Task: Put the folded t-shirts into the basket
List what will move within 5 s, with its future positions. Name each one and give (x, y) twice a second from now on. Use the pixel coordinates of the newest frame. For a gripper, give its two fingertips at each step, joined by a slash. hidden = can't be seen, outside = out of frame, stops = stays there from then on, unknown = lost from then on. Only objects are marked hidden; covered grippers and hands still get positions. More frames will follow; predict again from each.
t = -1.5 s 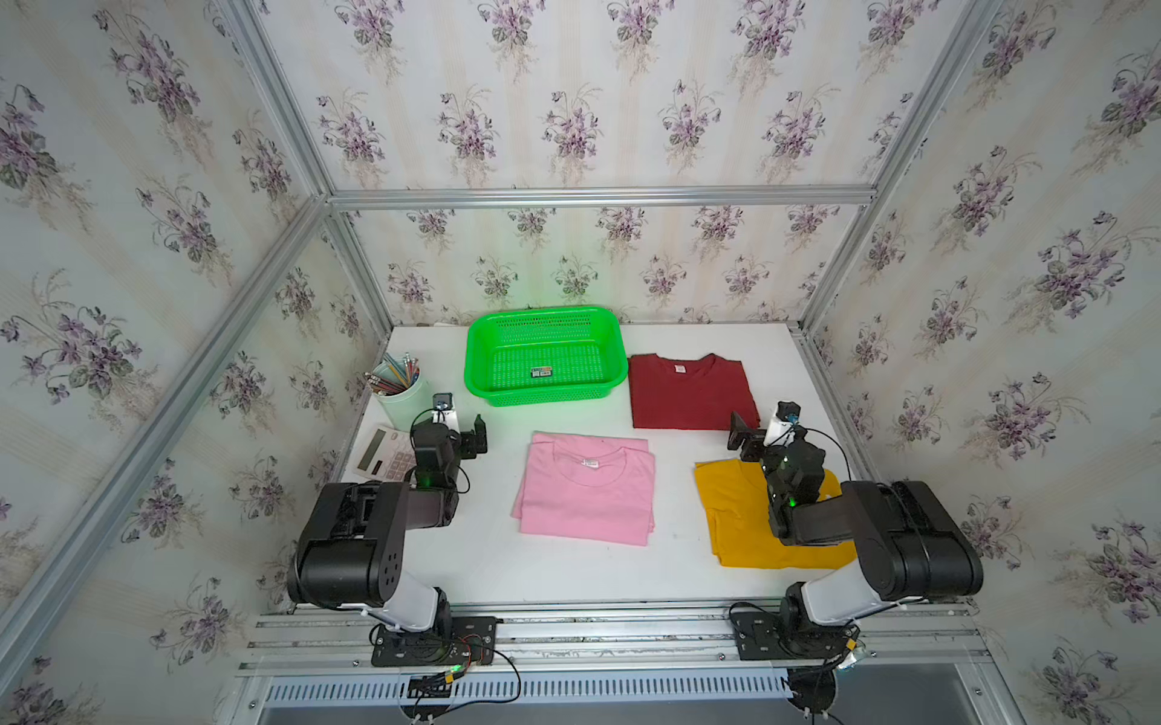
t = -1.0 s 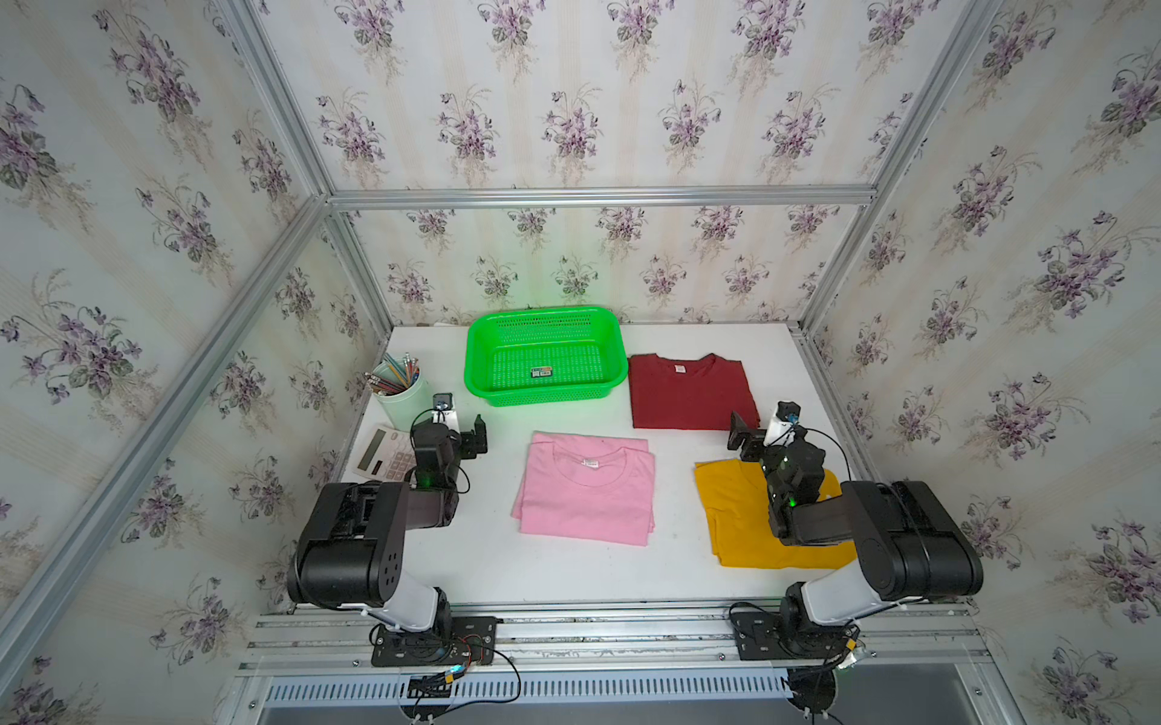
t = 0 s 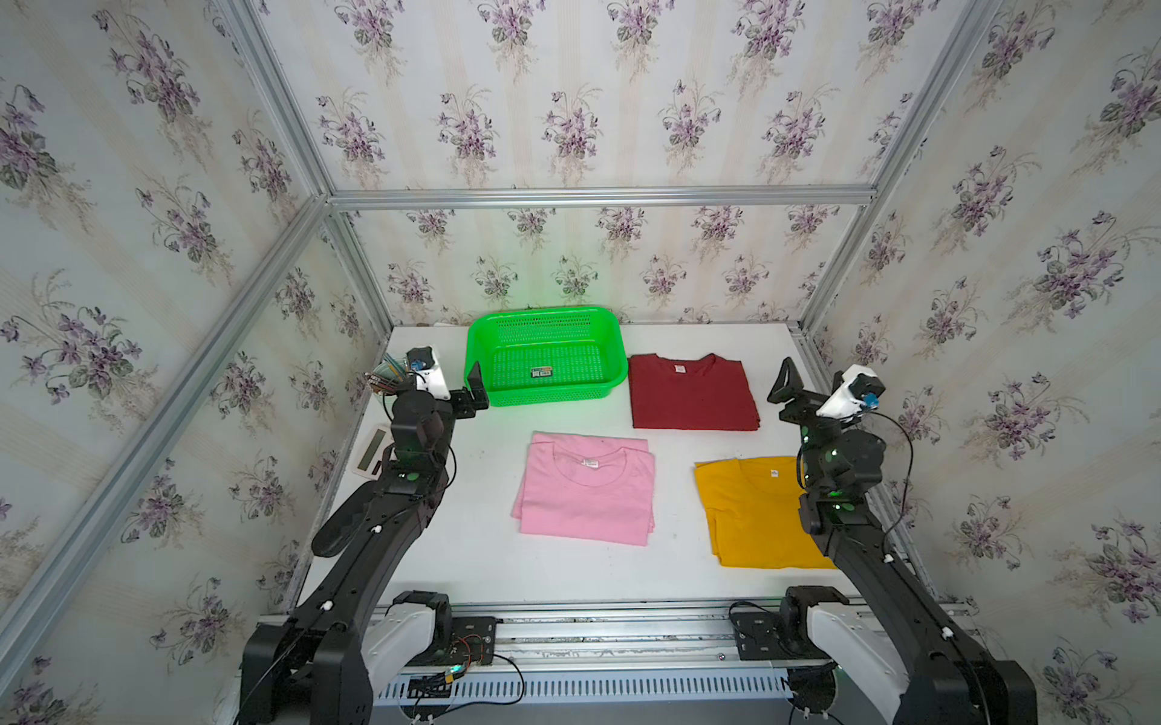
robot's left gripper: (428, 370)/(477, 365) (447, 348)/(492, 342) (508, 386)/(550, 391) (591, 470)/(610, 515) (599, 482)/(607, 534) (598, 469)/(612, 518) (591, 465)/(608, 513) (581, 462)/(599, 510) (565, 442)/(593, 481) (520, 411)/(563, 398) (493, 434)/(527, 403)
robot's right gripper: (789, 359)/(838, 373) (815, 356)/(844, 388) (699, 389)/(729, 400) (639, 481)/(667, 451) (641, 479)/(652, 442) (641, 464)/(653, 435) (634, 459)/(638, 439) (641, 472)/(642, 467) (640, 457)/(640, 455) (631, 461)/(632, 458) (625, 460)/(626, 457)

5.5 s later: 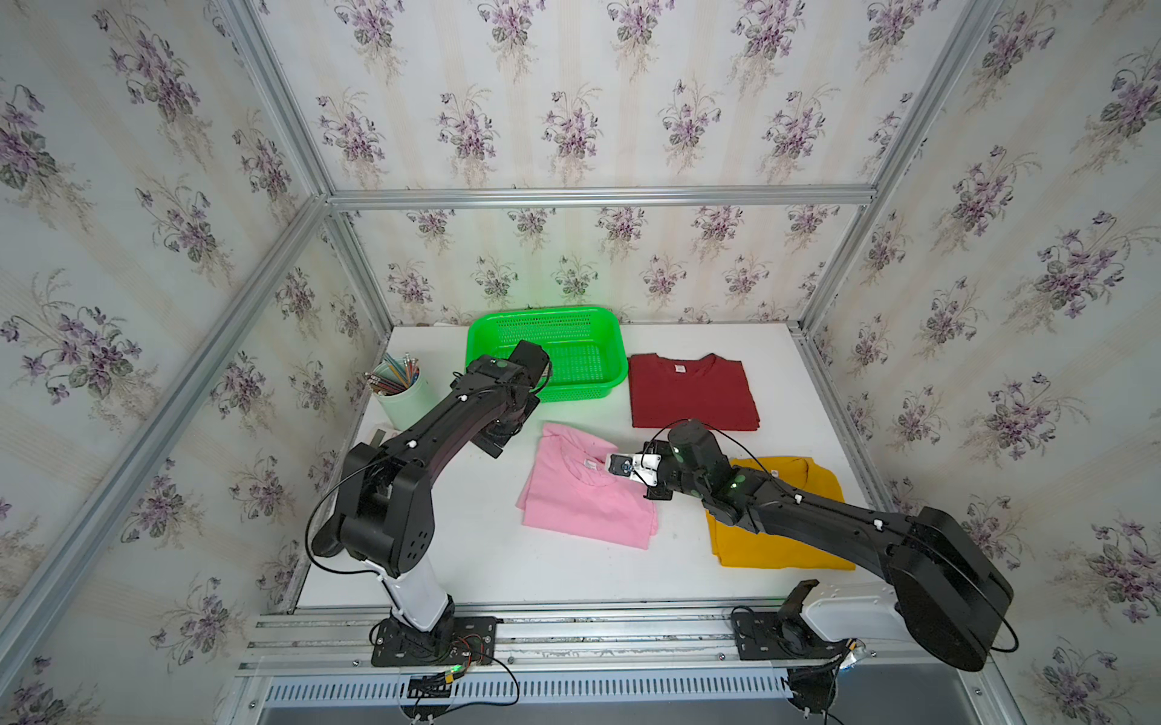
pink folded t-shirt: (590, 486) (590, 489) (588, 493) (588, 495) (586, 497) (585, 486) (585, 476) (572, 448) (549, 400) (545, 390) (547, 419)
robot's left gripper: (490, 447)/(516, 413) (506, 449)/(531, 416) (529, 455)/(552, 422) (532, 450)/(550, 426) (535, 447)/(560, 415) (549, 450)/(560, 435) (542, 428)/(543, 426) (515, 410)/(516, 408) (480, 352)/(481, 350) (496, 359)/(497, 357) (506, 400)/(507, 398)
robot's right gripper: (623, 463)/(623, 459) (621, 465)/(621, 462) (616, 471)/(616, 468) (612, 477)/(612, 473) (611, 476)/(611, 473) (612, 479)/(612, 475) (611, 466)/(611, 462) (602, 424)/(603, 420) (585, 355)/(587, 352) (582, 354)/(584, 352) (595, 402)/(596, 399)

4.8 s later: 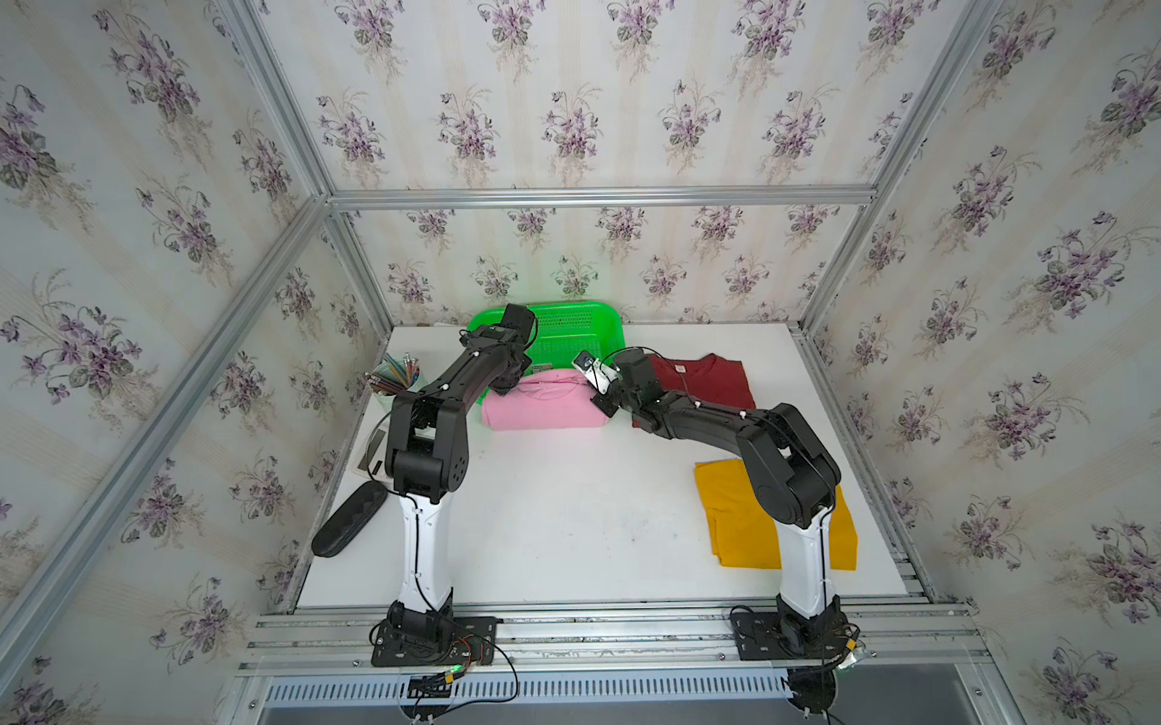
pink folded t-shirt: (546, 401) (550, 448) (544, 515) (553, 482) (553, 469) (546, 471) (544, 466) (556, 458) (568, 449) (574, 444) (575, 442)
green plastic basket: (546, 352) (555, 390) (553, 453) (559, 440) (561, 439) (562, 439) (564, 433) stops
robot's left gripper: (503, 380)/(505, 379) (505, 431)/(506, 430) (503, 485)/(504, 484) (486, 447)/(487, 445) (477, 416)/(479, 413) (503, 406)/(504, 404) (519, 408)/(521, 406) (527, 425)/(528, 423) (530, 404)/(531, 403) (521, 408)/(541, 388) (508, 385)/(541, 362)
robot's right gripper: (590, 381)/(592, 379) (599, 439)/(601, 436) (596, 502)/(598, 499) (585, 465)/(586, 461) (592, 448)/(593, 444) (608, 447)/(610, 444) (611, 446)/(613, 444) (617, 447)/(619, 444) (620, 428)/(623, 426) (617, 431)/(636, 415) (644, 394)/(681, 385)

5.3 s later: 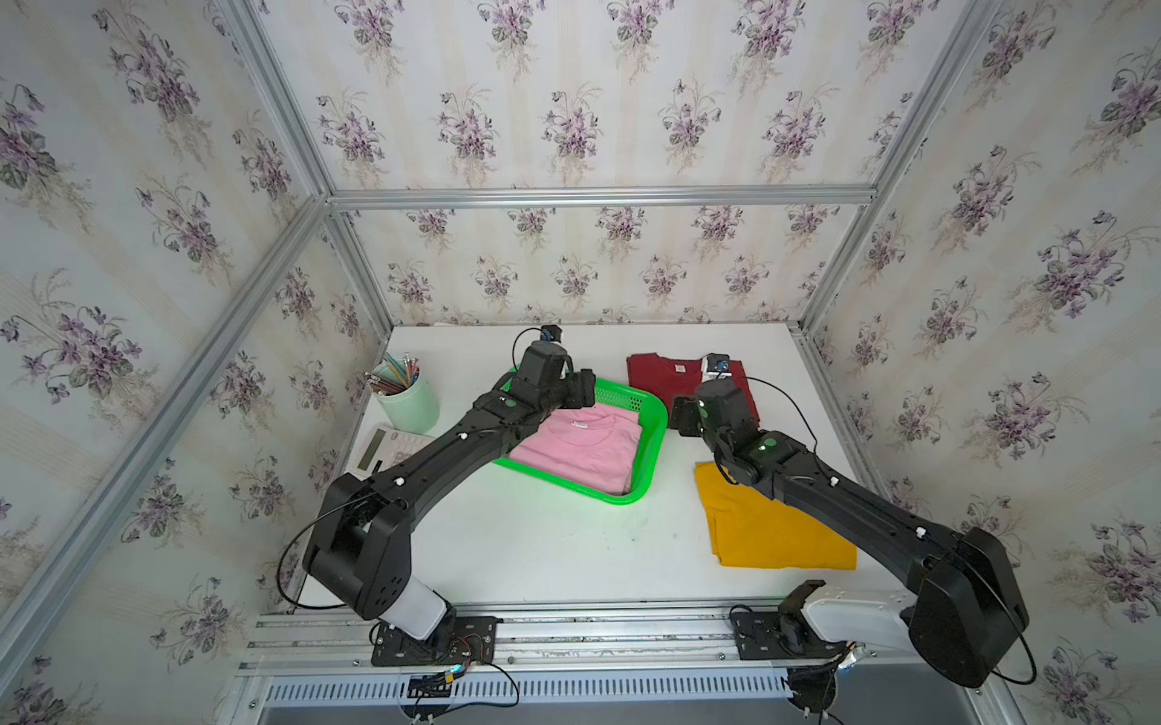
pink folded t-shirt: (575, 442) (575, 442) (572, 446) (558, 459) (546, 455) (544, 453) stops
yellow folded t-shirt: (775, 513) (775, 513) (775, 513) (775, 513) (775, 513) (765, 518) (755, 523) (746, 527) stops
green plastic basket: (571, 433) (571, 433) (569, 437) (556, 452) (544, 448) stops
robot's left gripper: (555, 378)/(593, 378) (557, 370)/(597, 375) (534, 373)/(575, 374) (517, 381)/(559, 380) (530, 380)/(572, 382) (597, 384)/(630, 405) (624, 395)/(651, 422) (654, 425)/(674, 458) (674, 459)/(689, 498) (671, 466)/(684, 506) (679, 476)/(690, 515)
robot's right gripper: (674, 398)/(714, 400) (648, 442)/(674, 449) (633, 448)/(646, 450) (626, 444)/(635, 444) (611, 403)/(632, 399) (702, 426)/(723, 432) (698, 497)/(704, 499) (683, 488)/(705, 498) (733, 432)/(764, 451) (725, 448)/(756, 463) (742, 449)/(746, 451)

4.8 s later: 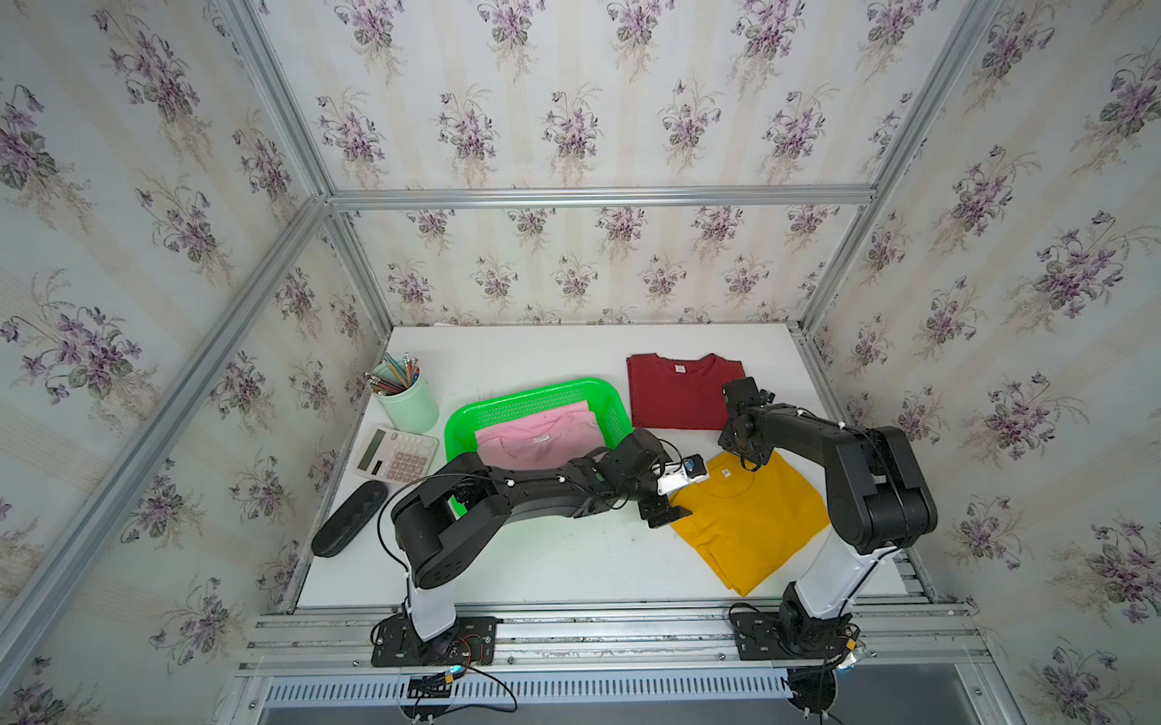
yellow folded t-shirt: (749, 518) (738, 516) (729, 494) (707, 470) (648, 457) (565, 466) (534, 459) (533, 455) (537, 452) (543, 451) (554, 454)
robot's left gripper: (678, 473)/(689, 513) (671, 482)/(684, 520) (674, 485)/(682, 508) (693, 468)/(694, 470) (623, 458)/(624, 461) (508, 450)/(510, 451) (479, 431)/(481, 433) (495, 446)/(497, 448) (477, 420)/(497, 435) (460, 387)/(505, 403) (504, 394)/(543, 411)
robot's right gripper: (736, 450)/(750, 456) (729, 441)/(731, 442) (735, 419)/(737, 421) (740, 398)/(742, 401) (679, 387)/(680, 390) (595, 404)/(596, 407) (570, 402)/(571, 405) (576, 405)/(578, 408) (566, 374)/(578, 391) (590, 364)/(611, 369) (626, 448)/(641, 447)

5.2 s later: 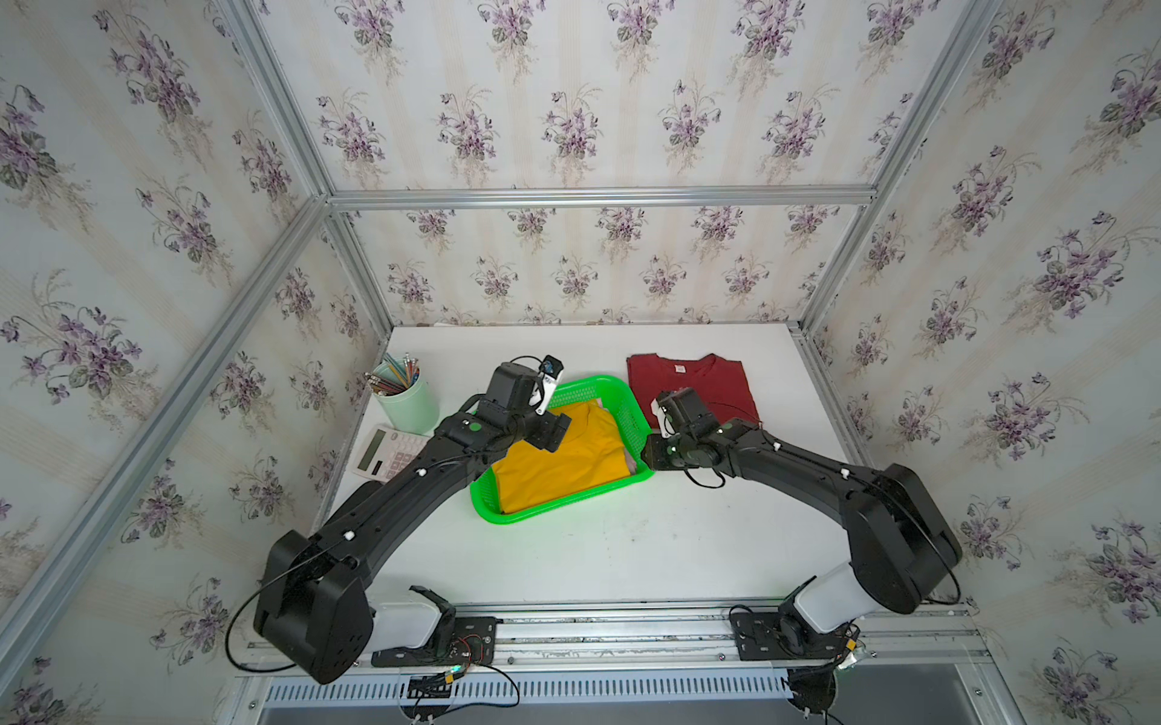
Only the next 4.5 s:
pink folded t-shirt: (559, 453) (569, 457) (572, 459) (580, 466) stops
yellow folded t-shirt: (557, 455) (567, 459) (570, 460) (579, 468) stops
dark red folded t-shirt: (691, 393) (691, 393) (691, 393) (691, 393) (691, 393) (691, 393) (697, 404) (718, 455) (718, 455) (738, 490)
green plastic basket: (561, 448) (570, 451) (572, 453) (582, 459) stops
robot's left gripper: (531, 399)/(567, 421) (569, 412)/(600, 436) (510, 406)/(550, 415) (504, 405)/(545, 407) (508, 406)/(548, 408) (569, 402)/(604, 420) (621, 399)/(652, 428) (632, 385)/(665, 412) (633, 386)/(667, 413) (624, 367)/(653, 397)
robot's right gripper: (642, 456)/(654, 455) (641, 446)/(653, 446) (611, 464)/(619, 464) (616, 454)/(622, 453) (628, 469)/(632, 469) (686, 378)/(694, 381) (699, 433)/(704, 436) (737, 471)/(745, 478) (706, 459)/(712, 465) (725, 496)/(731, 502)

